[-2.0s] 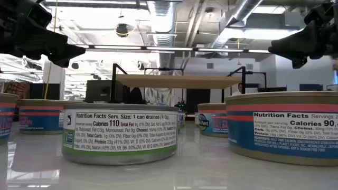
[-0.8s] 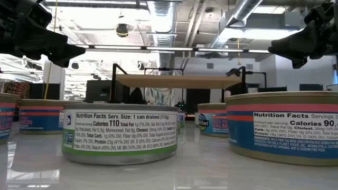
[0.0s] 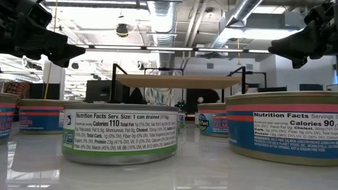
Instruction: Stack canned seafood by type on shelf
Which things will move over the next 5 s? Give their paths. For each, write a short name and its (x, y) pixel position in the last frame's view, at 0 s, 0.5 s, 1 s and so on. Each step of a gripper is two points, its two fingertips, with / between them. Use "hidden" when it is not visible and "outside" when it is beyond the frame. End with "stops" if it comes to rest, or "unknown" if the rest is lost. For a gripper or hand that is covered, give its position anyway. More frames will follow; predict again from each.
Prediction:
robot's left gripper: (82, 57)/(67, 48) (82, 56)/(67, 46) (88, 52)/(78, 39) (94, 48)/(87, 37) (97, 48)/(91, 40) (104, 43)/(101, 34) (108, 44)/(102, 37) (109, 44)/(103, 39) (106, 47)/(99, 43) (109, 51)/(102, 45) (110, 53)/(105, 48)
robot's right gripper: (271, 45)/(268, 50) (271, 45)/(268, 50) (271, 42)/(269, 50) (275, 44)/(270, 53) (239, 31)/(238, 36) (231, 47)/(219, 60) (234, 71)/(216, 82) (236, 90)/(212, 94) (270, 105)/(244, 102) (278, 104)/(260, 103) (225, 92)/(230, 108)

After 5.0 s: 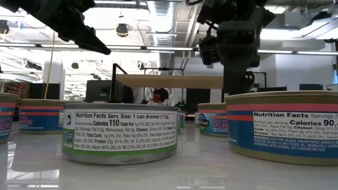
blue and pink salmon can: (226, 120) (226, 120) (225, 119) (228, 113) (233, 108) stops
robot's left gripper: (110, 52)/(104, 47) (108, 49)/(103, 45) (113, 55)/(105, 51) (114, 52)/(103, 48) (112, 52)/(99, 47) (113, 53)/(101, 48) (115, 54)/(109, 51) (116, 47)/(110, 44) (116, 49)/(110, 47) (115, 49)/(109, 48) (115, 49)/(108, 50)
robot's right gripper: (226, 93)/(231, 109) (228, 103)/(233, 112) (232, 117)/(233, 119) (229, 116)/(229, 116) (232, 129)/(233, 130) (232, 104)/(239, 112) (229, 59)/(233, 70) (232, 56)/(234, 68) (229, 59)/(231, 70) (236, 68)/(241, 77) (233, 62)/(242, 74)

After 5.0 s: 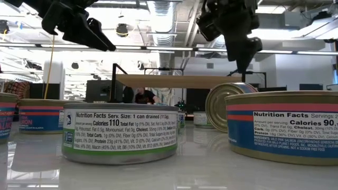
blue and pink salmon can: (234, 108) (234, 108) (234, 108) (234, 108) (234, 108) (237, 107) (231, 87) (214, 44) (209, 43) (212, 49) (196, 49)
robot's left gripper: (115, 49)/(108, 50) (114, 50)/(107, 51) (114, 50)/(107, 51) (113, 46)/(108, 47) (104, 35)/(99, 31) (101, 34)/(95, 29) (101, 32)/(97, 28) (101, 32)/(97, 27) (102, 29)/(97, 20) stops
robot's right gripper: (233, 62)/(242, 74) (232, 59)/(241, 74) (227, 65)/(241, 81) (228, 84)/(242, 89) (230, 96)/(242, 97) (241, 102)/(247, 101) (236, 76)/(235, 68) (221, 49)/(220, 37) (211, 47)/(211, 35) (215, 54)/(214, 43) (189, 45)/(190, 35)

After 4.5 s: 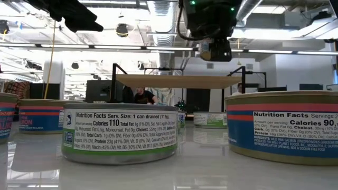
blue and pink salmon can: (212, 49) (196, 49) (181, 49) (162, 47) (146, 55) (143, 60) (145, 63) (148, 65) (149, 65) stops
robot's left gripper: (102, 29)/(97, 20) (102, 29)/(97, 20) (102, 28)/(95, 19) (98, 23)/(86, 9) (94, 21)/(82, 5) (93, 22)/(83, 6) stops
robot's right gripper: (215, 54)/(214, 43) (189, 45)/(190, 35) (182, 48)/(183, 38) (164, 49)/(164, 38) (151, 63)/(150, 51) (150, 67)/(149, 55) (150, 69)/(148, 57) (151, 74)/(150, 61) (150, 74)/(149, 55) (147, 71)/(149, 55) (146, 70)/(148, 56)

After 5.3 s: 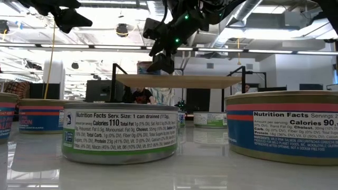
blue and pink salmon can: (51, 117) (51, 117) (51, 117) (51, 117) (51, 117) (51, 117) (51, 117) (50, 117) (55, 110) (72, 105) (83, 106)
robot's left gripper: (91, 24)/(81, 8) (91, 51)/(79, 40) (102, 73)/(95, 70) (67, 94)/(57, 89) (68, 100)/(66, 93) (65, 103)/(67, 95) (61, 105)/(62, 100) (56, 116)/(57, 114) (51, 119)/(51, 119) (52, 121)/(52, 121) (70, 88)/(70, 86)
robot's right gripper: (149, 71)/(151, 56) (151, 56)/(155, 43) (180, 60)/(187, 57) (188, 68)/(196, 63) (171, 64)/(180, 62) (159, 51)/(169, 56) (157, 42)/(168, 51) (157, 41)/(167, 50) (150, 17)/(156, 31) (99, 45)/(113, 45) (134, 53)/(143, 52)

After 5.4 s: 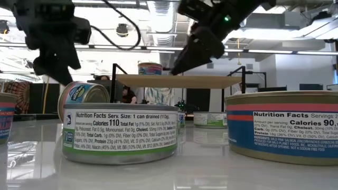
blue and pink salmon can: (83, 106) (83, 106) (83, 106) (83, 106) (83, 106) (83, 106) (112, 65) (141, 25) (157, 31) (171, 37) (167, 44)
robot's left gripper: (74, 88)/(80, 71) (84, 71)/(97, 58) (80, 71)/(101, 62) (81, 83)/(106, 80) (75, 94)/(102, 93) (77, 100)/(95, 101) (95, 81)/(102, 83) (144, 9)/(144, 18) (154, 31)/(151, 39) (169, 40)/(165, 47) (155, 40)/(153, 48)
robot's right gripper: (172, 74)/(174, 66) (188, 57)/(192, 55) (195, 58)/(193, 52) (198, 60)/(194, 55) (201, 58)/(195, 54) (200, 55)/(194, 51) (211, 71)/(203, 65) (216, 55)/(214, 55) (223, 45)/(224, 45) (228, 50)/(232, 47) (229, 51)/(234, 48)

